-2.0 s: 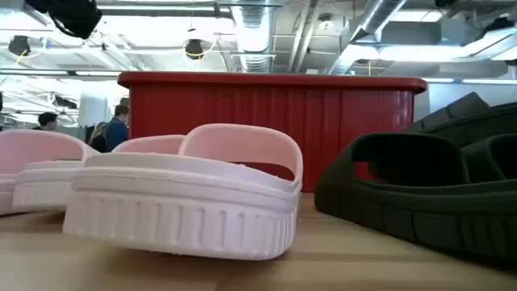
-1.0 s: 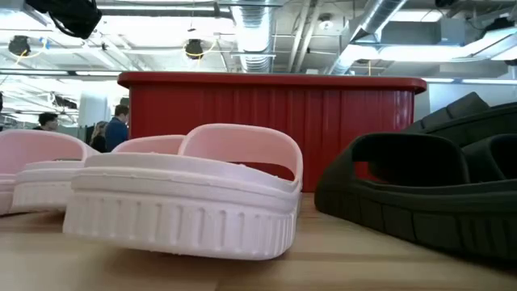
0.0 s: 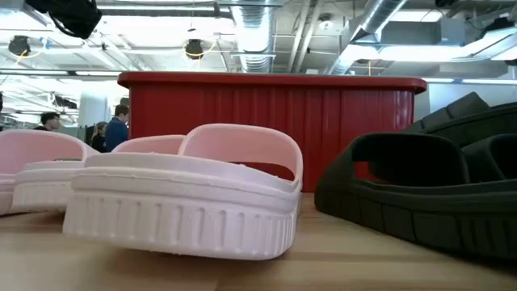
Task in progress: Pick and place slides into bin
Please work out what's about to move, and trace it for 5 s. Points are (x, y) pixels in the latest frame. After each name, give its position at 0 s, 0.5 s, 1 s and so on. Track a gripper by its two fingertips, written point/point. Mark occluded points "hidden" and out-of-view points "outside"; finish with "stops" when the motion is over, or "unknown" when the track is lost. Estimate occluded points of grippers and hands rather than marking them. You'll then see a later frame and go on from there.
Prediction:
robot's left gripper: (95, 20)/(95, 20) (95, 20)/(95, 20) (99, 23)/(99, 23) (117, 7)/(117, 7) (118, 3)/(118, 3) outside outside outside outside outside outside
robot's right gripper: outside outside outside outside outside outside outside outside/(436, 3) outside/(510, 14) outside outside

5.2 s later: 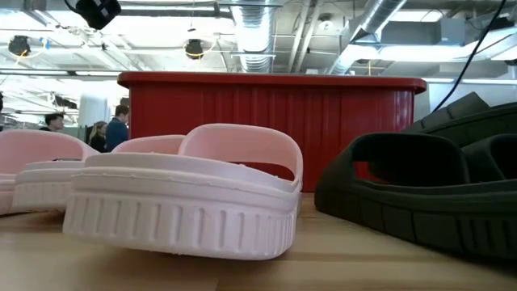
black slide sandal: (452, 144) (452, 144) (452, 144) (452, 141) (454, 138) (458, 135) (463, 132) (465, 128) (469, 119) (475, 97) (472, 80)
black slide sandal: (480, 148) (480, 148) (480, 148) (473, 143) (466, 137) (463, 134) (462, 133) (469, 136) (476, 137) (478, 130) (478, 130)
robot's right gripper: outside outside outside outside outside outside outside outside outside (502, 84)/(502, 84) outside

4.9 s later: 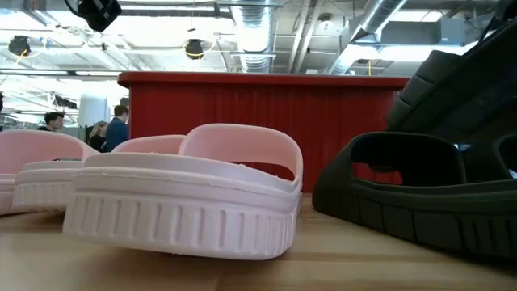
black slide sandal: (475, 85) (461, 59) (446, 33) (432, 6) (400, 9) (368, 12) (346, 49) (338, 87) (334, 110) (333, 121) hidden
robot's right gripper: outside outside (499, 22)/(499, 22) outside outside (360, 18)/(360, 18) (336, 55)/(336, 55) (329, 89)/(329, 89) (322, 107)/(322, 107) (325, 124)/(325, 124) (327, 124)/(327, 124)

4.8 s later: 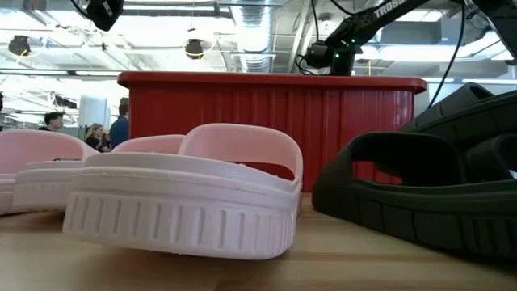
robot's right gripper: (328, 125)/(328, 125) (326, 126)/(326, 126) (328, 132)/(328, 132) (325, 131)/(325, 131) (323, 131)/(323, 131) (320, 132)/(320, 130) (323, 134)/(323, 132) (324, 135)/(324, 133) (326, 136)/(325, 134) (317, 92)/(317, 94) (306, 54)/(306, 57)

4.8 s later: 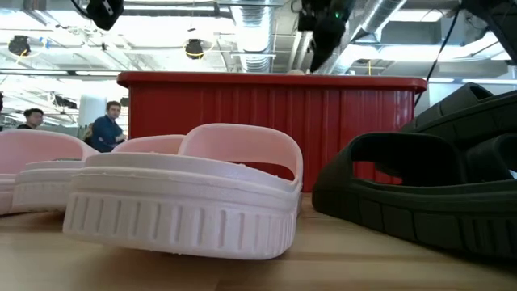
robot's right gripper: (311, 68)/(310, 70) (303, 23)/(302, 28) outside outside outside outside outside/(509, 53) outside/(496, 80) (500, 97)/(479, 93) (483, 114)/(466, 109) (469, 116)/(467, 116)

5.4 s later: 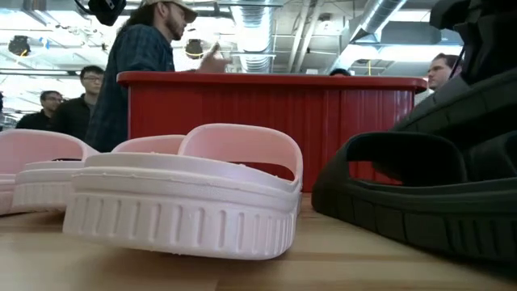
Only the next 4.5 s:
black slide sandal: (473, 124) (470, 91) (447, 47) (359, 6) (317, 2) (315, 12) (308, 27) (300, 55) (294, 85) hidden
robot's right gripper: (468, 106)/(467, 106) (467, 78)/(467, 78) (454, 14)/(454, 14) outside outside (321, 4)/(321, 4) (307, 30)/(307, 30) (298, 62)/(298, 62) (290, 87)/(290, 87) (285, 106)/(285, 106)

